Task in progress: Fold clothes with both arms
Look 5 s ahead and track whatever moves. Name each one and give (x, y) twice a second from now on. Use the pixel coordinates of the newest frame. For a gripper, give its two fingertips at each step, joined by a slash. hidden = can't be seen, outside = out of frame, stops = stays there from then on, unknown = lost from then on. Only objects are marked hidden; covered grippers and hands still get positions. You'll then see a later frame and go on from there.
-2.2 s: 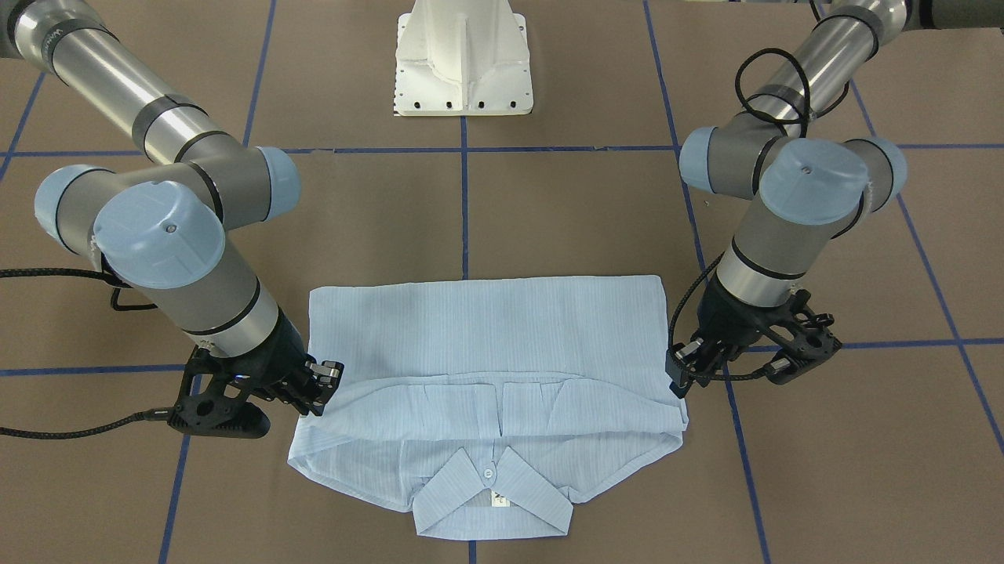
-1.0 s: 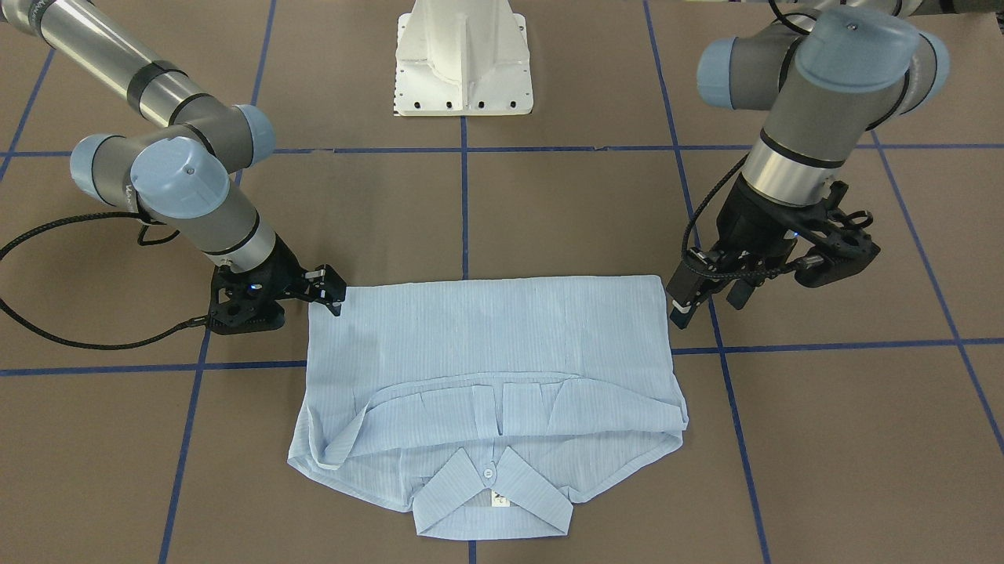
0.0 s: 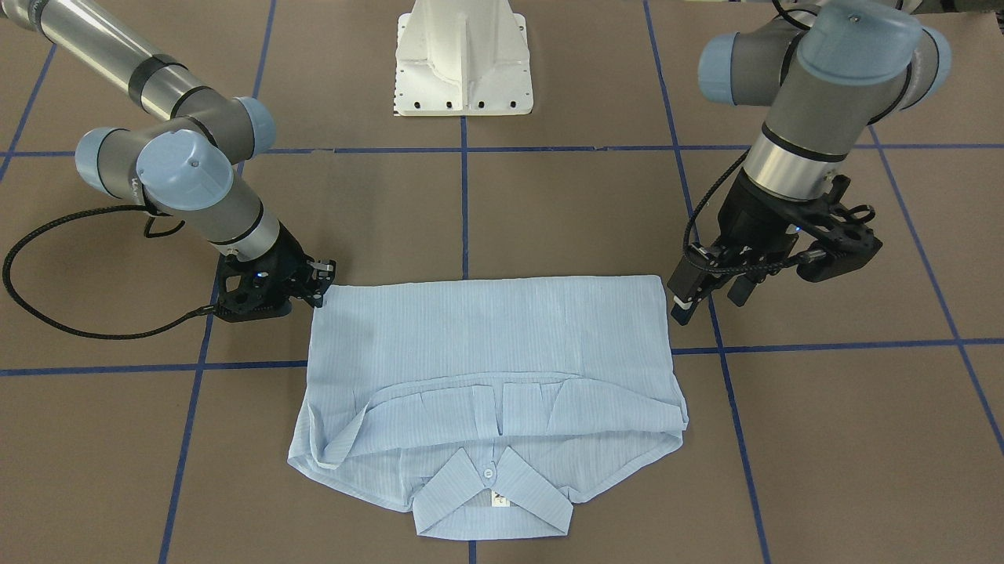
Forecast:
light blue collared shirt: (489, 395) (449, 349) (408, 304) (383, 272) (374, 256) (366, 240) (366, 240) (366, 240) (366, 240) (366, 240) (377, 250)
robot's left gripper: (732, 304)/(680, 320) (734, 287)/(681, 304) (736, 263)/(681, 279) (727, 249)/(670, 262) (704, 237)/(647, 246) (614, 204)/(564, 216) (580, 211)/(537, 228) (571, 219)/(533, 234) (569, 223)/(533, 237) (557, 228)/(529, 238) (537, 230)/(537, 230)
robot's right gripper: (319, 302)/(318, 302) (308, 258)/(307, 258) (277, 170)/(276, 171) (282, 74)/(282, 75) (317, 50)/(295, 64) (330, 87)/(281, 116) (302, 113)/(248, 140) (301, 119)/(247, 146) stops

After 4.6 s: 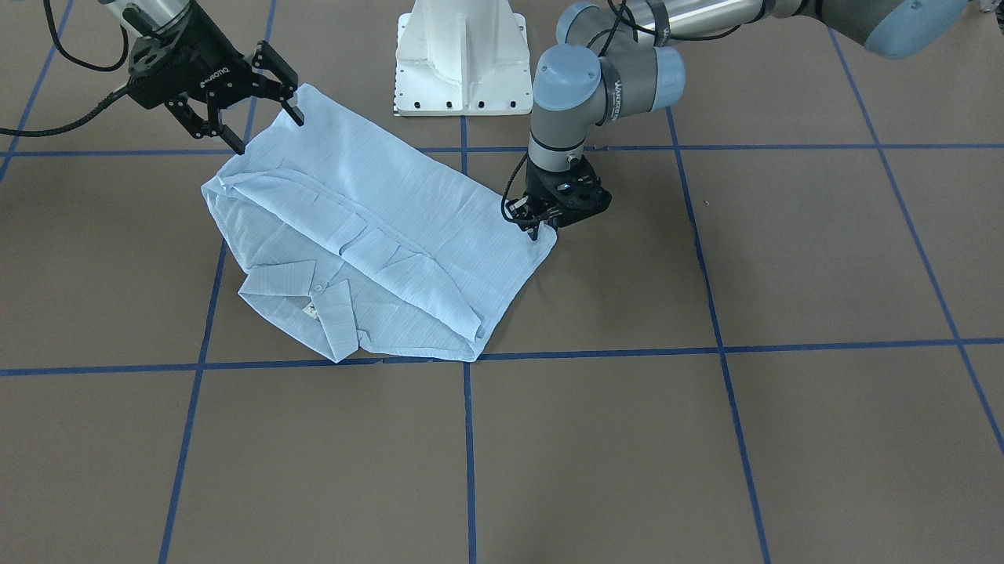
light blue collared shirt: (366, 240) (379, 253) (393, 266) (407, 280) (432, 322) (440, 334) stops
robot's left gripper: (555, 228)/(528, 238) (537, 230)/(537, 230) (563, 265)/(563, 265) (552, 354)/(551, 354) (564, 436)/(564, 437) (577, 456)/(567, 460) (624, 423)/(571, 440) (679, 340)/(621, 351) (688, 321)/(630, 330) stops
robot's right gripper: (301, 125)/(247, 152) (300, 128)/(245, 154) (297, 133)/(243, 158) (294, 137)/(239, 161) (294, 141)/(238, 165) (305, 149)/(250, 173) (348, 172)/(293, 197) (396, 189)/(344, 211) (427, 188)/(381, 206) (434, 203)/(393, 219) (423, 206)/(382, 222)

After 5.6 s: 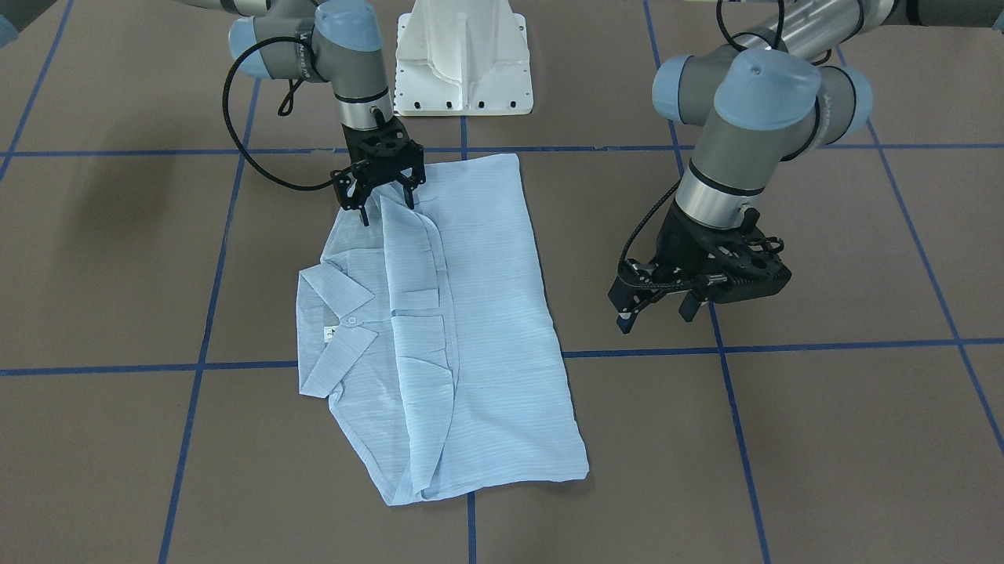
robot's left gripper: (682, 319)/(624, 329) (676, 317)/(619, 327) (675, 317)/(618, 327) (673, 317)/(616, 327) (669, 316)/(612, 325) (657, 311)/(601, 321) (643, 306)/(588, 316) stops
robot's right gripper: (408, 208)/(366, 224) (393, 208)/(352, 223) (399, 197)/(353, 214) (399, 195)/(354, 212) (392, 197)/(349, 213) (360, 201)/(315, 216) (305, 199)/(255, 212) (343, 209)/(289, 226) (386, 233)/(336, 253) stops

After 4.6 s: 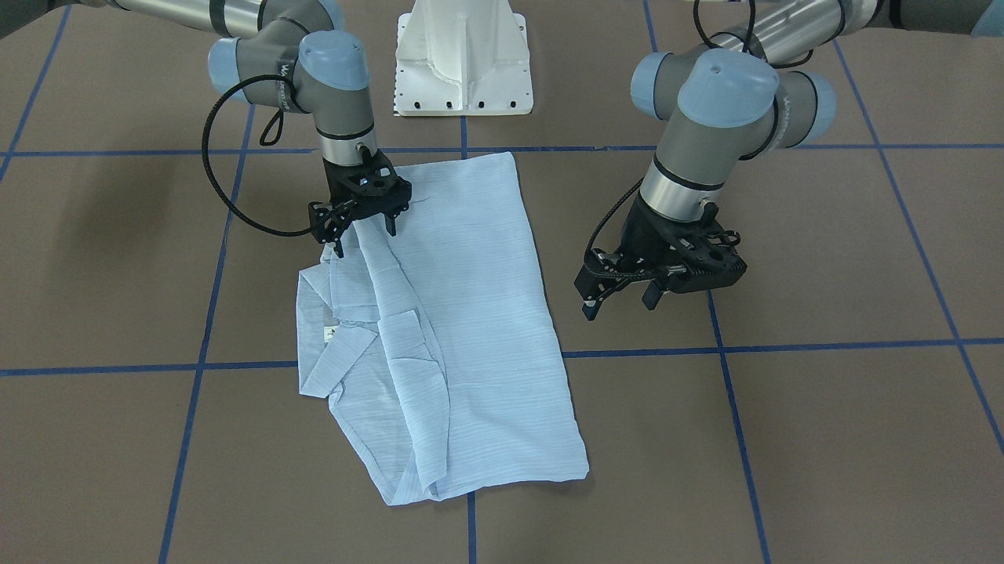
robot's right gripper: (388, 235)/(341, 255) (384, 235)/(337, 255) (371, 242)/(324, 261) (352, 252)/(303, 271) (291, 272)/(238, 292) (322, 278)/(266, 303) (379, 302)/(327, 329) (392, 301)/(344, 327) (383, 305)/(335, 330) (348, 323)/(297, 348) (293, 343)/(235, 373)

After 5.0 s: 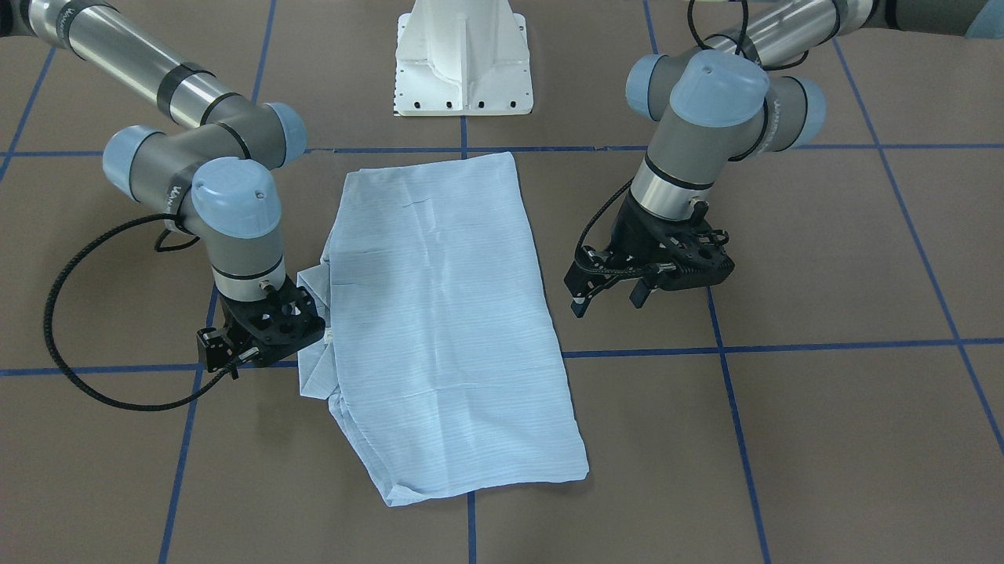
robot's left gripper: (632, 305)/(577, 313) (598, 280)/(544, 284) (541, 211)/(492, 217) (525, 166)/(481, 175) (522, 157)/(483, 166) (518, 158)/(483, 166) (517, 161)/(484, 168) (513, 163)/(486, 168) (497, 165)/(496, 165) stops
robot's right gripper: (292, 343)/(234, 372) (293, 307)/(235, 337) (299, 254)/(241, 278) (307, 226)/(250, 246) (310, 222)/(253, 241) (311, 220)/(254, 240) (310, 219)/(252, 239) (309, 220)/(251, 240) (309, 220)/(251, 239) (314, 216)/(256, 234) (351, 200)/(296, 204)

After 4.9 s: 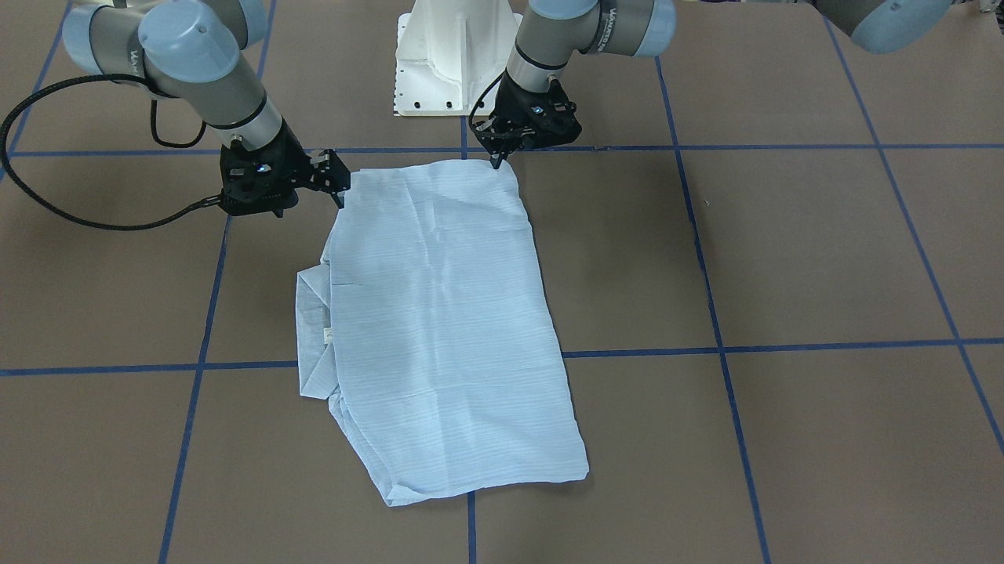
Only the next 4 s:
robot's right gripper: (341, 204)/(286, 212) (378, 187)/(330, 177) (392, 174)/(351, 156) (391, 179)/(350, 160) (398, 188)/(358, 169) (395, 188)/(358, 170) (388, 184)/(369, 175) (385, 175)/(384, 174) (391, 165)/(391, 165)

